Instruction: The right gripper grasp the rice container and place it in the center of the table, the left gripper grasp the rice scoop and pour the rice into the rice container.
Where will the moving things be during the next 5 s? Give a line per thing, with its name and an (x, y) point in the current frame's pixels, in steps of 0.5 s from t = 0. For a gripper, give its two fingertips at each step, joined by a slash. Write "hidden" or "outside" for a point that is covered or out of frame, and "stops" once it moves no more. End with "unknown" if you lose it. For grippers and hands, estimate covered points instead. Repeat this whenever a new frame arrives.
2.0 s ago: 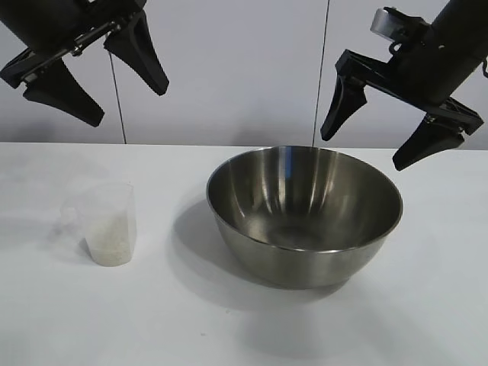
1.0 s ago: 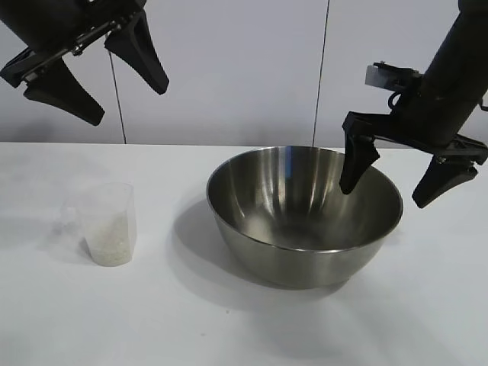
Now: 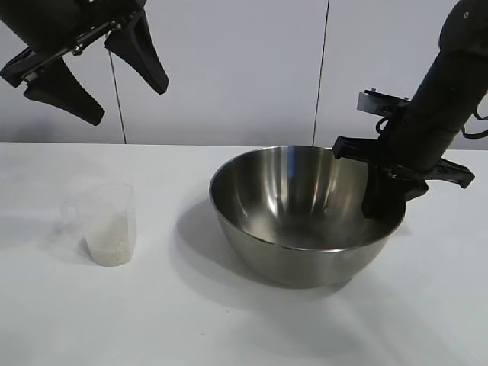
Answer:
stainless steel bowl: (307, 217) (297, 202) (280, 186) (261, 205) (267, 212) (269, 215) (267, 220) stops
robot's left gripper: (108, 121)/(149, 101) (108, 121)/(149, 101) (108, 121)/(149, 101) (108, 121)/(149, 101) (108, 121)/(149, 101) (108, 121)/(149, 101) (108, 120)/(149, 101) (108, 120)/(149, 101) (109, 118)/(149, 99) (113, 102)/(153, 84) (113, 70)/(151, 56)
robot's right gripper: (375, 221)/(379, 222) (364, 217)/(365, 217) (351, 208)/(352, 208) (328, 219)/(329, 219) (337, 221)/(337, 221) (339, 221)/(340, 221) (332, 219)/(343, 221) (312, 154)/(355, 167) (338, 125)/(381, 143) stops

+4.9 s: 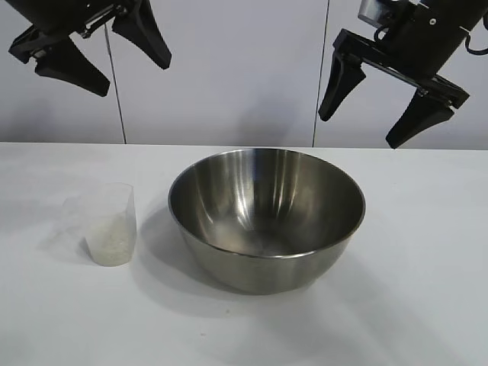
clear plastic measuring cup: (104, 223) (104, 223) (104, 223) (104, 223) (104, 223) (104, 223) (104, 223) (108, 223) (108, 222) (99, 221) (97, 216)
robot's left gripper: (116, 90)/(154, 73) outside outside/(29, 49) outside/(14, 149) outside/(41, 241) (14, 239)/(55, 253) (32, 239)/(72, 251) (43, 223)/(82, 233) (49, 215)/(85, 223) (58, 217)/(76, 221) (79, 208)/(82, 209)
robot's right gripper: (339, 126)/(382, 144) (340, 128)/(383, 146) (343, 104)/(385, 120) (345, 92)/(385, 108) (349, 101)/(390, 118) stops

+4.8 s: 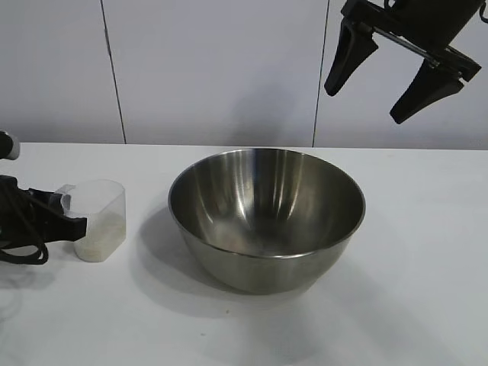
clear plastic measuring cup: (95, 220) (102, 209) (116, 177) (140, 115) (210, 111) (249, 132) (250, 136) (248, 134) (247, 132) (246, 129) (255, 133)
robot's left gripper: (70, 214)/(78, 216) (81, 208)/(82, 208) (86, 164)/(86, 164) (120, 85)/(121, 86) (194, 68)/(194, 69) (262, 110)/(262, 111) (280, 107)/(279, 108) (279, 103)/(278, 104) (286, 103)/(286, 103) (292, 93)/(292, 93) (287, 119)/(286, 120)
robot's right gripper: (345, 100)/(387, 118) (346, 100)/(387, 118) (346, 100)/(388, 117) (348, 102)/(390, 119) (347, 115)/(388, 130) (350, 118)/(392, 132) (352, 120)/(394, 134) (352, 120)/(395, 134) (352, 119)/(394, 134) stops

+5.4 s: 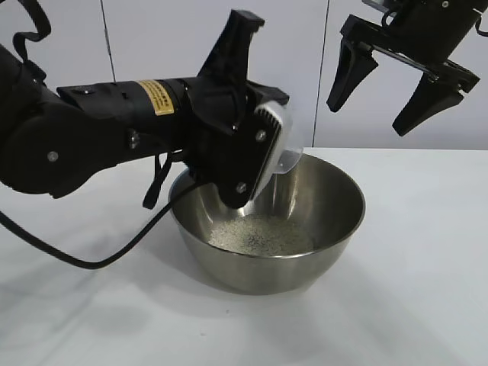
clear plastic measuring cup: (267, 140) (214, 55) (141, 15) (105, 74) (118, 152) (120, 176) (117, 189) (122, 212) (122, 221) stops
robot's left gripper: (294, 101)/(294, 102) outside outside (76, 74)/(77, 74) (92, 146)/(93, 146) (79, 173)/(80, 173) (94, 181)/(95, 181) (102, 195)/(103, 196) (103, 213)/(104, 213) (82, 228)/(104, 237) (36, 265)/(75, 284)
robot's right gripper: (348, 116)/(390, 131) (345, 114)/(386, 130) (342, 112)/(383, 129) (342, 112)/(383, 129) (342, 111)/(383, 129) (342, 111)/(383, 128) (341, 110)/(382, 127) (339, 108)/(379, 126) stops

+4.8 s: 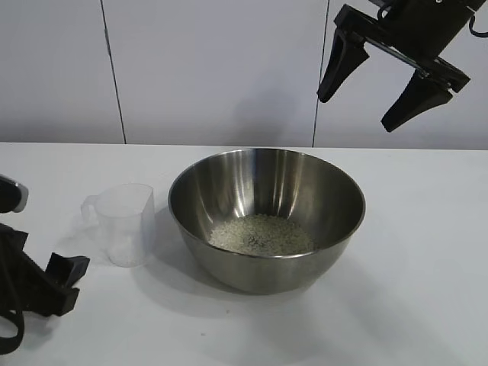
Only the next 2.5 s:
robot's left gripper: (49, 261)/(86, 280) (6, 222)/(50, 236) (51, 133)/(100, 133) (61, 95)/(112, 79) (106, 107)/(153, 90) (106, 108)/(154, 90)

